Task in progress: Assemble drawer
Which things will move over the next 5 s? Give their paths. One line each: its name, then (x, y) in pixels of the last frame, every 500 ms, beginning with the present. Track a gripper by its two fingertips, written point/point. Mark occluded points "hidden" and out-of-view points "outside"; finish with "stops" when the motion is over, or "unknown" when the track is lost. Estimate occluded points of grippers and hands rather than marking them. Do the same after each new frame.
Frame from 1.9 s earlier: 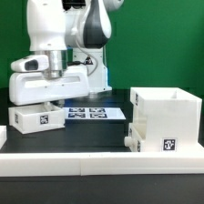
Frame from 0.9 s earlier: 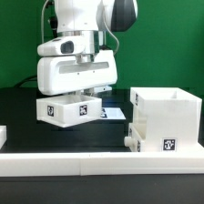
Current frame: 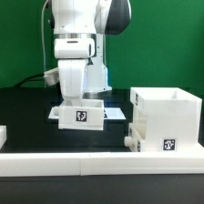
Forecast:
white drawer with knob: (81, 114) (89, 117) (96, 119) (106, 121) (113, 121) (112, 121) (113, 120) (118, 120) (120, 120) stops
gripper: (77, 114)/(77, 113) (80, 115)/(80, 114) (88, 118)/(88, 117) (95, 120)/(94, 119) (102, 119)/(102, 119) (103, 119)/(102, 118) (101, 120)/(101, 119) (107, 118)/(107, 118) (109, 119)/(109, 119) (110, 120)/(110, 119) (108, 119)/(108, 119)

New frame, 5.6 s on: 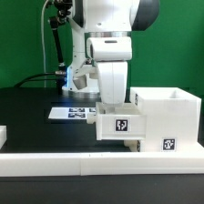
white drawer with knob: (120, 121) (118, 121) (119, 121) (119, 121) (118, 121) (116, 122) (115, 122) (116, 122) (119, 122) (122, 122) (124, 122)
gripper: (109, 119)/(109, 119) (106, 119)/(106, 119) (109, 119)/(108, 119) (108, 120)/(108, 119) (106, 120)/(106, 120) (104, 120)/(104, 120) (103, 120)/(103, 119) (103, 120)/(103, 119) (106, 120)/(106, 120) (110, 120)/(110, 119) (114, 120)/(114, 119)

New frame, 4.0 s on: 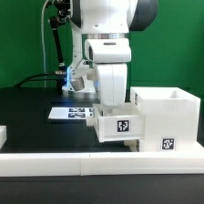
white drawer with knob: (119, 122) (122, 122) (124, 122) (126, 122) (126, 122) (126, 122) (126, 122) (126, 122) (129, 122) (146, 122) (158, 122)
gripper: (106, 120)/(106, 120) (110, 120)/(110, 119) (114, 120)/(114, 119) (115, 121)/(113, 116) (114, 112)/(110, 105) (98, 98)/(95, 92) (89, 104)/(87, 97) (78, 115)/(76, 106) (98, 130)/(92, 119) (121, 129)/(114, 118) (134, 130)/(127, 119)

